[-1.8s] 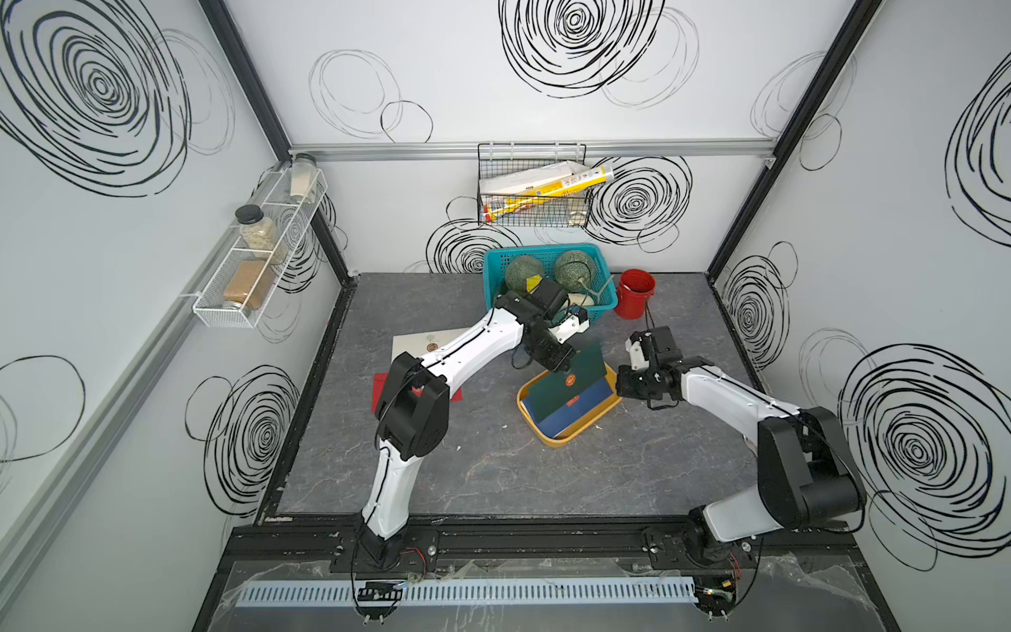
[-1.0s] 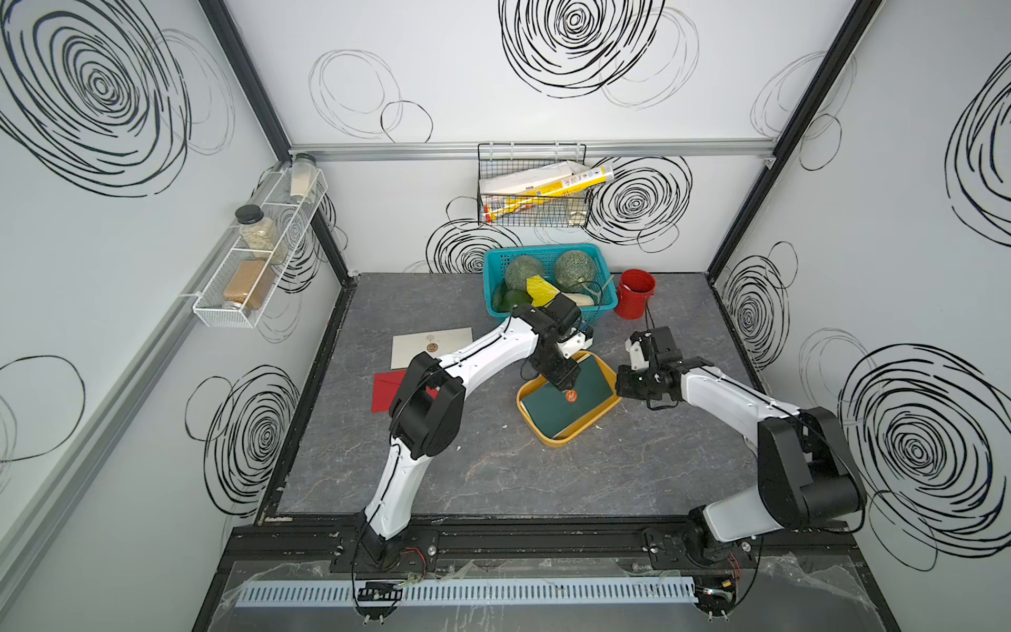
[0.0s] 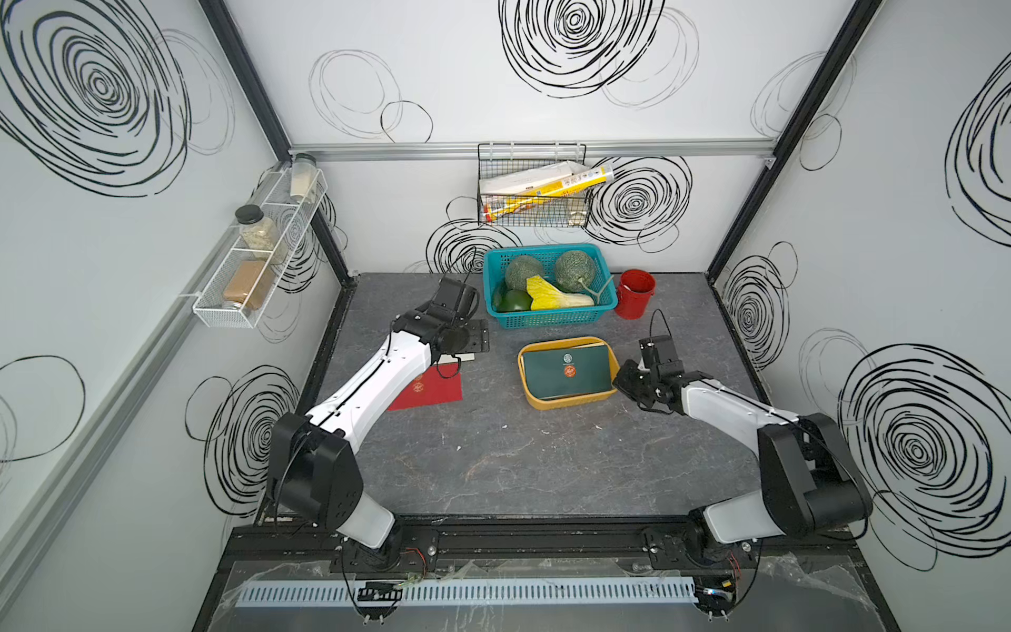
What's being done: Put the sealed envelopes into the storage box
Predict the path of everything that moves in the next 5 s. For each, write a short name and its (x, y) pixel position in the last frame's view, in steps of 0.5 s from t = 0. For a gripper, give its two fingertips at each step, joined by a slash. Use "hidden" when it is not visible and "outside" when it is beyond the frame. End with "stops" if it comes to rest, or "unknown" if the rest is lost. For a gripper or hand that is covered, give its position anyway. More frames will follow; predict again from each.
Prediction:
red envelope: (417, 387) (417, 387) (417, 387) (417, 387) (425, 390) (457, 414) (480, 439) (479, 438) (493, 434) (512, 431) (525, 428)
left gripper: (485, 349)/(483, 322) (471, 351)/(469, 324) (464, 373)/(463, 346) (457, 378)/(453, 355) (468, 389)/(464, 367) (496, 420)/(492, 395) (506, 448)/(501, 421) (478, 450)/(474, 424) (480, 448)/(477, 422) (498, 449)/(496, 423) (512, 450)/(511, 423)
right gripper: (618, 371)/(614, 384) (613, 360)/(610, 373) (614, 319)/(607, 335) (629, 327)/(627, 352) (614, 344)/(613, 371) (596, 375)/(597, 404) (567, 405)/(571, 434) (531, 412)/(532, 440) (515, 418)/(515, 446) (528, 415)/(528, 443) (535, 412)/(535, 440)

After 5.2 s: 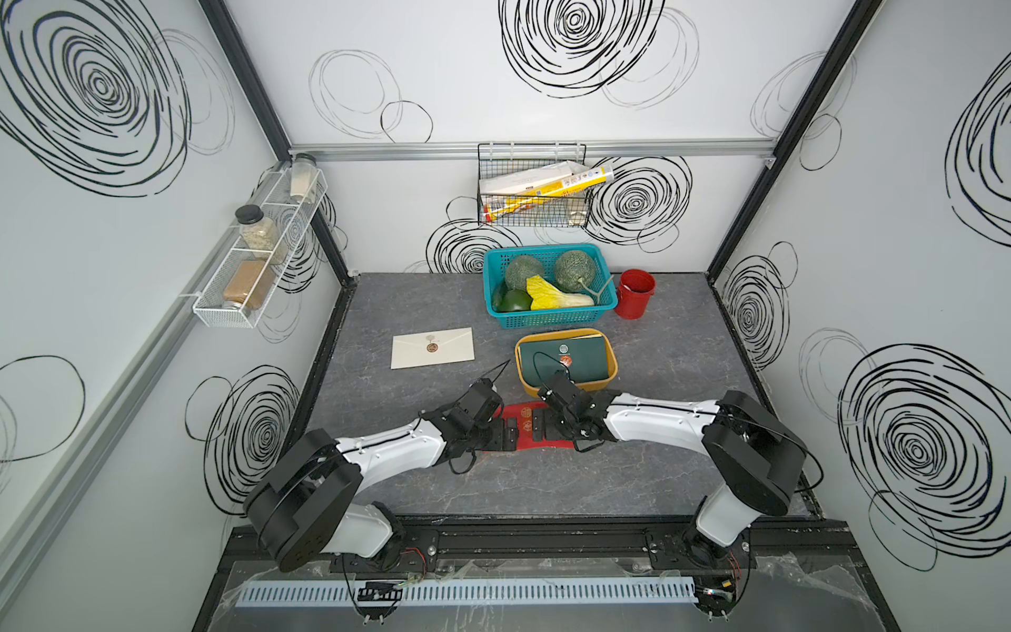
red envelope: (528, 427) (526, 428) (515, 430) (533, 441) (538, 448) (540, 453) (541, 458) (545, 440) (543, 413) (537, 390) (531, 367)
left gripper: (515, 449)/(515, 422) (515, 457)/(520, 431) (517, 465)/(523, 441) (518, 447)/(529, 425) (524, 441)/(535, 425) (531, 440)/(540, 428) (535, 438)/(542, 431) (541, 422)/(547, 415) (543, 401)/(548, 394) (540, 384)/(545, 377) (537, 367)/(542, 360)
right gripper: (534, 412)/(534, 439) (531, 412)/(531, 439) (534, 412)/(532, 439) (540, 429)/(547, 455) (542, 438)/(552, 461) (543, 443)/(555, 465) (544, 448)/(558, 468) (551, 432)/(564, 454) (567, 404)/(577, 426) (588, 376)/(593, 395) (610, 348)/(610, 365)

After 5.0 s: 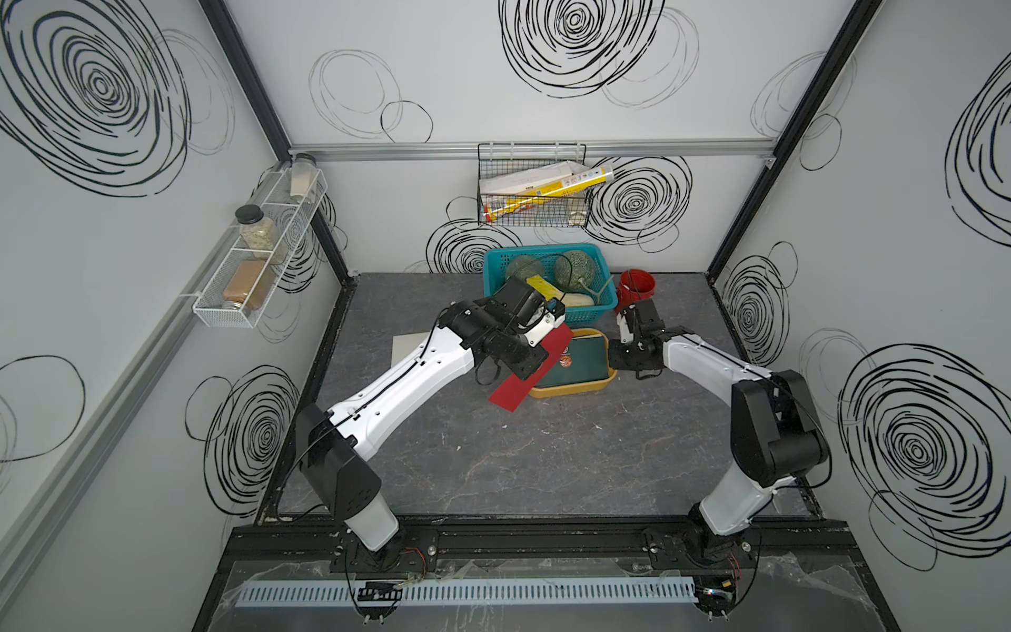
yellow storage box: (566, 362) (564, 368) (542, 393) (540, 392) (539, 388) (539, 385) (540, 383) (540, 382) (540, 382) (551, 370) (564, 359)
dark green envelope: (564, 362) (564, 368) (543, 393) (540, 392) hidden hidden hidden hidden hidden hidden hidden
red envelope: (531, 367) (543, 360) (543, 371) (537, 390) (537, 386) (537, 384) (537, 381) (537, 381) (537, 381) (548, 368) (562, 355)
cream envelope: (433, 348) (433, 348) (433, 348) (433, 348) (433, 348) (433, 348) (433, 348) (433, 348) (433, 348) (434, 357) (458, 384)
left gripper: (537, 367)/(542, 360) (548, 360)/(553, 354) (551, 368)/(556, 362) (548, 382)/(554, 376) (538, 377)/(549, 367) (492, 368)/(503, 355) (437, 358)/(447, 344) (437, 355)/(445, 341) (447, 357)/(457, 343) (449, 367)/(458, 354) (475, 398)/(479, 378)
right gripper: (610, 348)/(610, 365) (607, 355)/(608, 371) (589, 368)/(594, 382) (584, 365)/(591, 379) (584, 364)/(591, 378) (579, 351)/(585, 368) (572, 336)/(578, 356) (573, 345)/(578, 367) (588, 357)/(592, 374) (591, 357)/(594, 374) (603, 348)/(605, 365)

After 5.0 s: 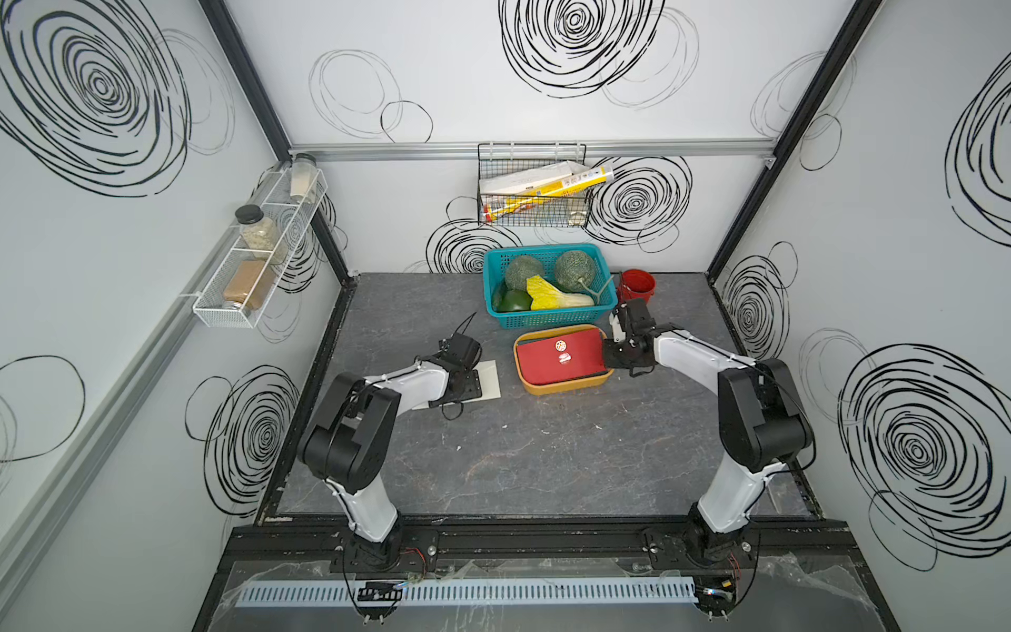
cream envelope: (458, 384) (458, 407) (464, 420) (458, 431) (458, 431) (466, 436) (505, 448) (528, 455) stops
left gripper: (475, 398)/(479, 378) (495, 423)/(499, 401) (500, 432)/(505, 411) (477, 423)/(483, 405) (447, 452)/(434, 438) (458, 458)/(447, 444) (507, 471)/(490, 461) (530, 466)/(515, 451) (514, 441)/(514, 414) (512, 448)/(511, 421) (509, 455)/(507, 428)
right gripper: (603, 348)/(605, 365) (602, 336)/(604, 358) (607, 333)/(608, 360) (603, 360)/(606, 387) (570, 384)/(577, 411) (566, 401)/(575, 430) (566, 413)/(571, 442) (564, 421)/(567, 450) (559, 423)/(561, 453) (550, 423)/(551, 452) (540, 422)/(542, 450)

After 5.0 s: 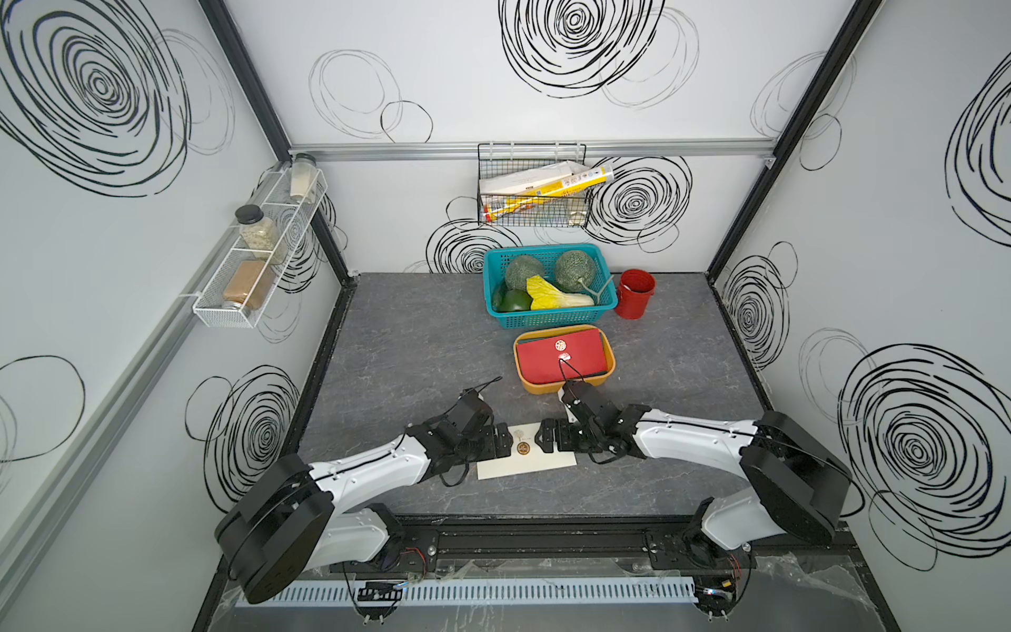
right gripper: (540, 422)/(542, 450) (539, 420)/(540, 449) (543, 423)/(545, 452) (538, 424)/(540, 453) (532, 425)/(534, 453) (532, 425)/(533, 453) (527, 434)/(534, 461) (533, 426)/(547, 447) (530, 420)/(548, 437) (518, 420)/(539, 434) (521, 422)/(532, 431)

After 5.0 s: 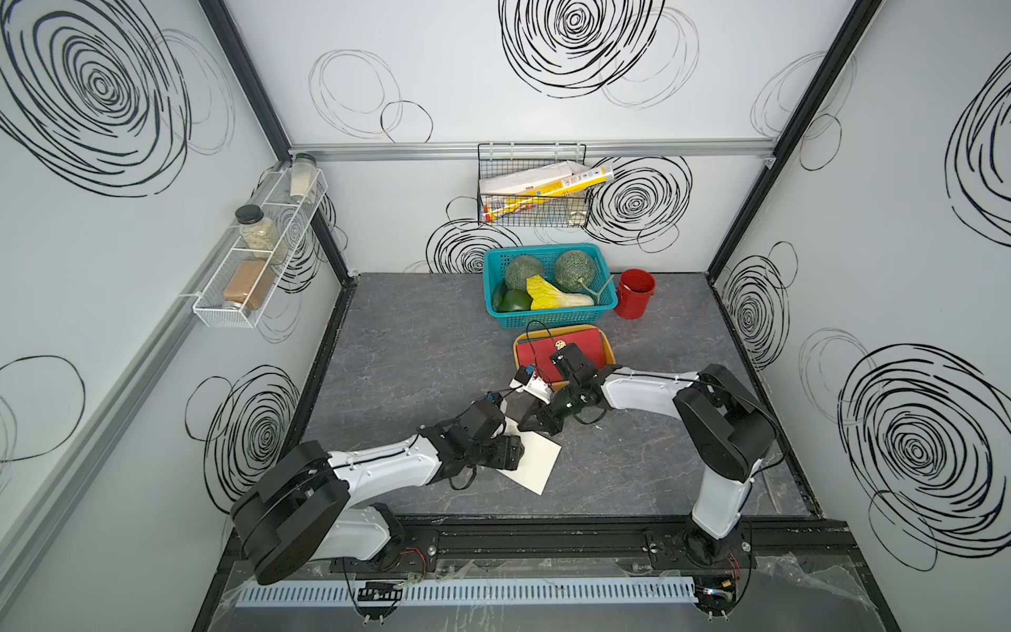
yellow storage box: (564, 359) (564, 359) (564, 359) (567, 359) (562, 373) (535, 394) (531, 400) (533, 402) (535, 394) (537, 379) (538, 365)
red envelope: (562, 355) (562, 355) (562, 355) (566, 355) (562, 371) (534, 392) (529, 399) (532, 402) (533, 394) (535, 379) (537, 365)
cream envelope: (517, 450) (537, 413) (558, 376) (614, 340) (593, 352) (560, 392) (547, 400) (540, 397) (537, 389) (537, 376) (537, 363)
left gripper: (517, 468)/(521, 442) (508, 425)/(508, 400) (499, 382)/(494, 357) (532, 378)/(529, 355) (524, 383)/(520, 369) (494, 394)/(492, 380) (487, 398)/(486, 384) (487, 399)/(486, 385) (491, 389)/(489, 372) (497, 370)/(494, 350) (504, 351)/(498, 328)
right gripper: (521, 422)/(532, 431) (546, 393)/(554, 401) (570, 363)/(575, 370) (619, 333)/(621, 343) (602, 343)/(606, 350) (569, 374)/(575, 379) (556, 380)/(564, 385) (548, 378)/(557, 384) (561, 367)/(569, 379) (588, 351)/(592, 369) (615, 334)/(616, 360)

